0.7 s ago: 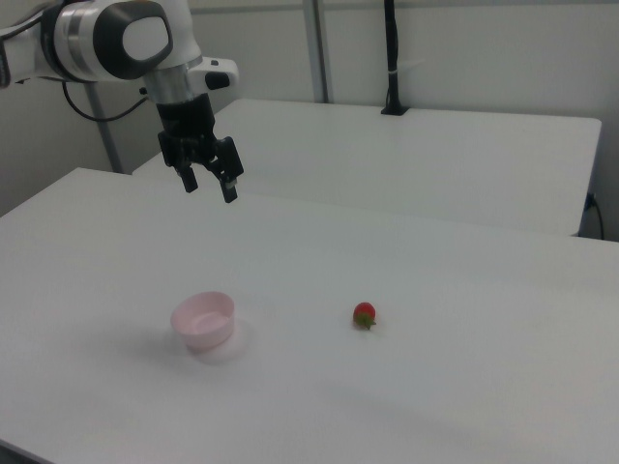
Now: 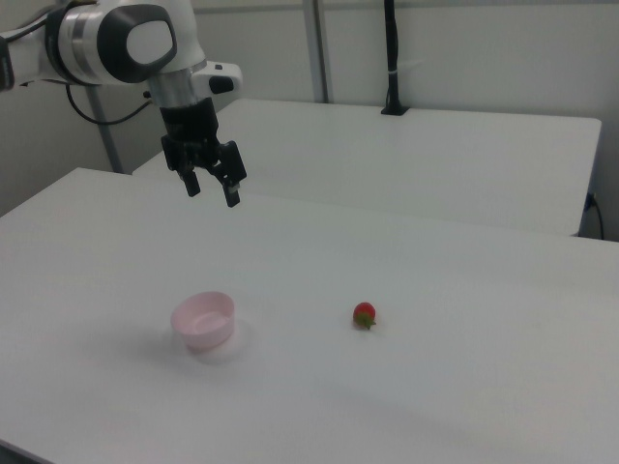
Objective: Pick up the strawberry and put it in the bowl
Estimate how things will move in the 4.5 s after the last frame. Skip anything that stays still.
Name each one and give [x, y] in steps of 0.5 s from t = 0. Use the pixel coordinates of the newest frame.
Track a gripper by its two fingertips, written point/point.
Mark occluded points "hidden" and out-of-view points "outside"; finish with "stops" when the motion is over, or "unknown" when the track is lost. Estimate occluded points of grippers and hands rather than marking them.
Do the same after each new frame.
red strawberry: [365, 315] [365, 315] [365, 315] [365, 316] [365, 316] [353, 296] [306, 294] [248, 298] [206, 306] [202, 321]
gripper: [233, 204]/[197, 196] [256, 213]/[216, 208] [339, 252]/[291, 249] [390, 301]/[346, 297] [381, 317]/[351, 314] [374, 306]/[352, 304] [299, 285]/[277, 284] [239, 302]/[216, 302] [218, 305]/[193, 305] [227, 280]/[182, 279]

